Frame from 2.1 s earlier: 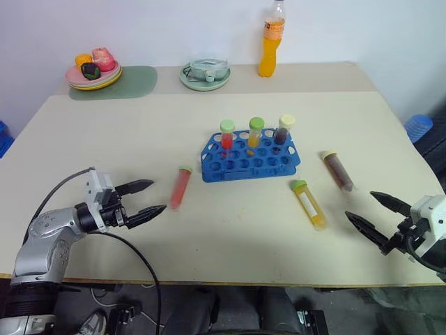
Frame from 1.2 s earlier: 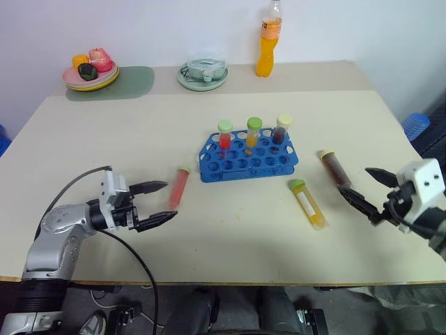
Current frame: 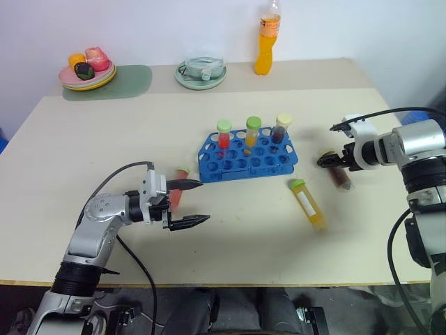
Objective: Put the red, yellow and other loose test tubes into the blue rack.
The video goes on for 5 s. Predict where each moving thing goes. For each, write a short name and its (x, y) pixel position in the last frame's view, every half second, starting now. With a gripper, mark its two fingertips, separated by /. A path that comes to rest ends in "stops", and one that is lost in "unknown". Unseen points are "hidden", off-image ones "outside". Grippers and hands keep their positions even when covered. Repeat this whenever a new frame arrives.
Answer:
brown test tube with cream cap: (336, 170) (335, 169) (333, 167) (278, 149) (279, 130) (278, 137) (279, 143) (281, 151) (281, 151) (285, 152) (286, 152)
yellow test tube with green cap: (308, 204) (307, 203) (307, 203) (307, 201) (302, 203) (297, 203) (295, 204) (298, 204) (307, 200) (309, 201) (305, 200)
right gripper: (316, 163)/(326, 161) (320, 167)/(331, 160) (318, 165)/(331, 156) (266, 144)/(282, 133) (270, 121)/(287, 118) (269, 129)/(286, 127) (269, 134)/(286, 133) (261, 140)/(288, 125) (279, 174)/(302, 155) (291, 186)/(313, 174) (289, 193)/(310, 184)

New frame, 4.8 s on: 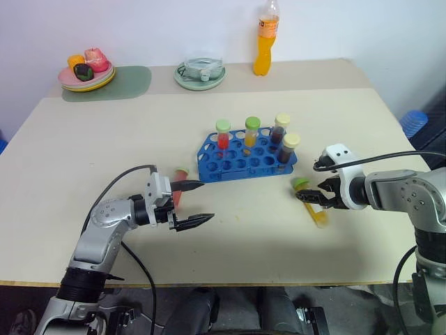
yellow test tube with green cap: (311, 202) (296, 195) (282, 188) (259, 148) (250, 143) (247, 145) (248, 153) (251, 155) (254, 155) (255, 155) (258, 155)
left gripper: (205, 184)/(215, 214) (205, 180)/(216, 210) (205, 177)/(217, 207) (198, 172)/(213, 196) (195, 170)/(213, 195) (190, 179)/(205, 205) (188, 177)/(204, 202) (180, 167)/(199, 186) (178, 169)/(191, 168) (182, 175)/(191, 174) (183, 173)/(190, 177)
right gripper: (295, 195)/(317, 186) (281, 190)/(299, 181) (268, 186)/(282, 176) (247, 141)/(264, 134) (240, 136)/(256, 130) (236, 137)/(253, 130) (231, 142)/(256, 127) (242, 167)/(268, 145) (275, 190)/(292, 158) (280, 194)/(293, 158) (279, 198)/(290, 161)

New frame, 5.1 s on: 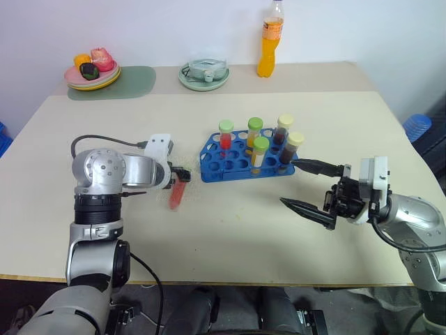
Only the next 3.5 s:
red test tube with light green cap: (178, 188) (176, 169) (174, 149) (207, 146) (222, 146) (226, 150) (226, 154) (226, 158)
left gripper: (183, 172)/(190, 177) (179, 152)/(189, 157) (174, 131)/(188, 136) (206, 128)/(221, 135) (219, 131)/(236, 136) (220, 134)/(238, 143) (216, 137)/(236, 153) (213, 140)/(234, 162)
right gripper: (279, 198)/(290, 161) (279, 196)/(290, 161) (279, 195)/(291, 160) (282, 199)/(297, 166) (286, 197)/(302, 165) (287, 197)/(304, 165) stops

